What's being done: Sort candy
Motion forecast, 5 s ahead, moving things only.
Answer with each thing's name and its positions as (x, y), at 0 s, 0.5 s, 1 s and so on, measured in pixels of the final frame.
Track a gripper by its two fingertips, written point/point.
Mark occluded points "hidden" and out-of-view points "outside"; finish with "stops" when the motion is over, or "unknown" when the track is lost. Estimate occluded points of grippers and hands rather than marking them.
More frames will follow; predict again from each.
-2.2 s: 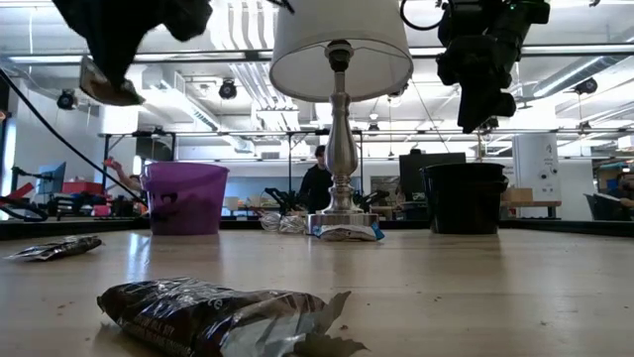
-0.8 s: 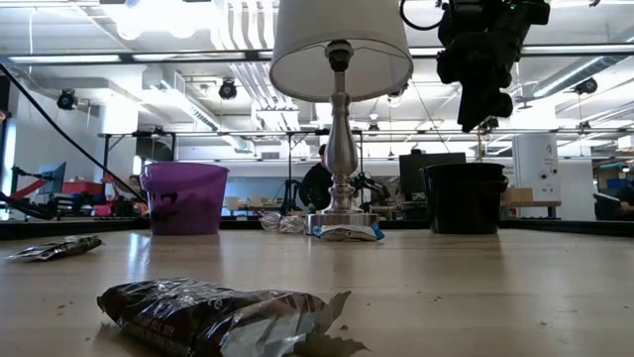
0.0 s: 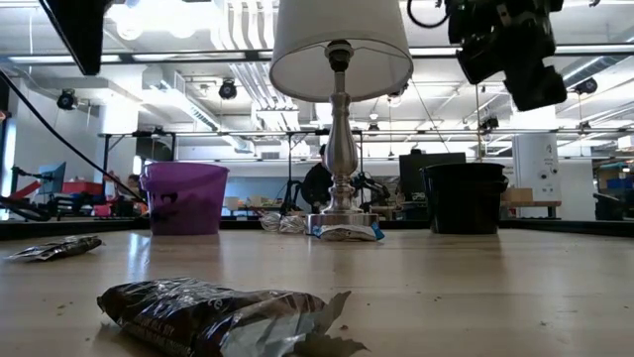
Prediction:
robot's left gripper: (88, 72)/(90, 71) (122, 96)/(123, 99) (133, 93)/(132, 95) (135, 84)/(134, 85) (139, 84)/(139, 84) (139, 84)/(139, 84) (140, 84)/(141, 83) (136, 85)/(136, 84) (131, 85)/(131, 85) (117, 84)/(114, 84) (114, 69)/(111, 67)
robot's right gripper: (512, 95)/(518, 106) (571, 88)/(576, 98) outside outside outside outside outside outside outside outside outside

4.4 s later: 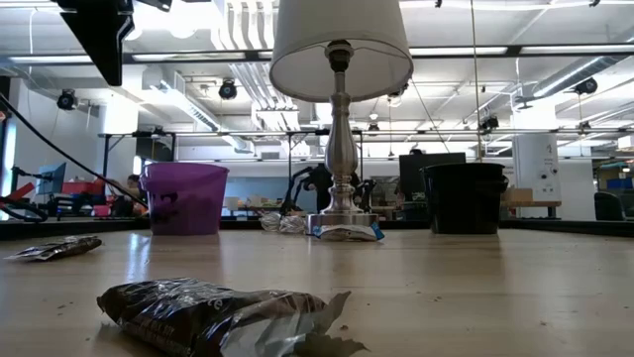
brown and silver candy wrapper: hidden hidden (577, 113) (537, 123) (498, 133) hidden hidden hidden hidden hidden hidden
robot's left gripper: (117, 85)/(115, 86) (115, 72)/(112, 70) (119, 62)/(114, 61) (119, 63)/(114, 62) (120, 64)/(114, 63) (120, 65)/(115, 64) (120, 67)/(116, 66) (116, 67)/(112, 65) (93, 78)/(104, 72) (92, 134)/(117, 126) (80, 179)/(112, 173)
robot's right gripper: outside outside (588, 125)/(592, 128) (504, 119)/(509, 121) (484, 135)/(488, 136) (477, 141)/(480, 141) (465, 137)/(475, 139) (453, 119)/(467, 122) (444, 96)/(458, 101) (462, 94)/(474, 98) (463, 91)/(473, 94)

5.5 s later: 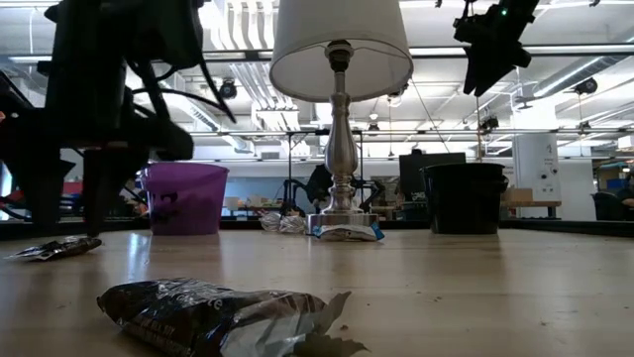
dark foil-wrapped candy bar: (56, 249) (60, 239) (63, 228) (74, 190) (110, 67) hidden hidden hidden hidden hidden hidden
robot's left gripper: (59, 234)/(98, 233) (46, 240)/(83, 242) (55, 253)/(71, 255) (93, 210)/(93, 210) (122, 65)/(122, 65) outside outside outside outside (45, 102)/(55, 104) (81, 94)/(87, 95)
robot's right gripper: (464, 91)/(473, 94) (464, 92)/(473, 94) (464, 91)/(473, 94) (464, 91)/(473, 94) (464, 91)/(473, 94) (464, 91)/(473, 94) (466, 92)/(473, 94) (478, 95)/(484, 98) (474, 73)/(478, 86) (444, 46)/(450, 66) (381, 13)/(388, 41)

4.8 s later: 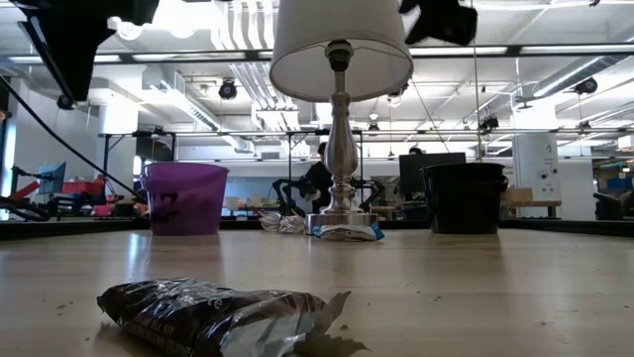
brown candy bar with torn wrapper: (228, 319) (228, 319) (228, 319) (228, 319) (228, 319) (228, 319) (228, 319) (241, 306) (256, 289) (237, 154) (219, 37)
robot's left gripper: (71, 100)/(78, 102) (80, 95)/(84, 95) (81, 98)/(82, 99) (83, 98)/(83, 99) (85, 98)/(85, 98) (84, 97)/(86, 97) (88, 89)/(90, 88) (89, 89)/(90, 89) (97, 88)/(97, 86) (113, 49)/(112, 38) outside
robot's right gripper: (406, 30)/(411, 54) (344, 32)/(352, 65) outside/(254, 41) (246, 108)/(296, 154) (195, 161)/(271, 221) (220, 265)/(300, 306) outside outside outside (234, 183)/(234, 183) (217, 36)/(217, 36)

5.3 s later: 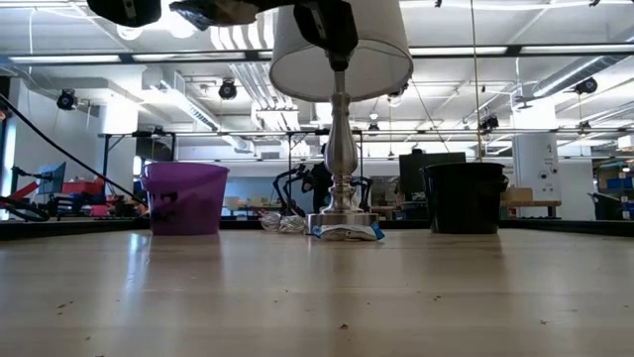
robot's left gripper: outside (181, 7)/outside outside outside outside outside outside outside outside outside outside
robot's right gripper: (218, 29)/(218, 29) (211, 12)/(211, 13) (211, 7)/(211, 7) outside outside outside outside outside outside outside outside

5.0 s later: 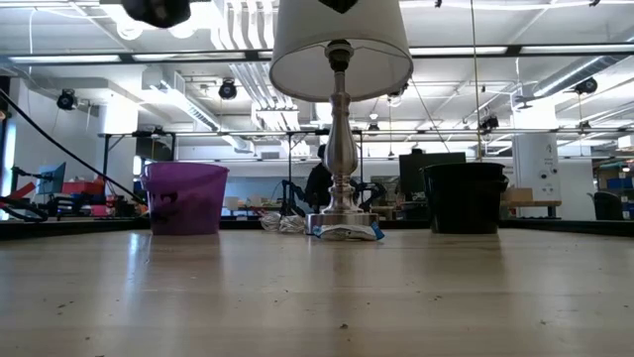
blue and white wrapped candy bar: (348, 232) (348, 232) (348, 232) (348, 232) (348, 232) (348, 232) (348, 232) (349, 232) (353, 222) (358, 211) (361, 205)
robot's left gripper: outside outside outside outside (97, 94)/(81, 89) (121, 95)/(113, 92) (126, 98)/(121, 97) (125, 102)/(123, 102) (127, 102)/(126, 102) (127, 102)/(125, 102) (116, 102)/(113, 102)
robot's right gripper: outside outside/(275, 19) (262, 4)/(274, 25) (261, 4)/(276, 33) (308, 92)/(318, 103) (351, 167)/(352, 167) (352, 201)/(351, 197) (367, 235)/(363, 230) (360, 243)/(355, 240) (361, 246)/(361, 246) (383, 201)/(382, 201)

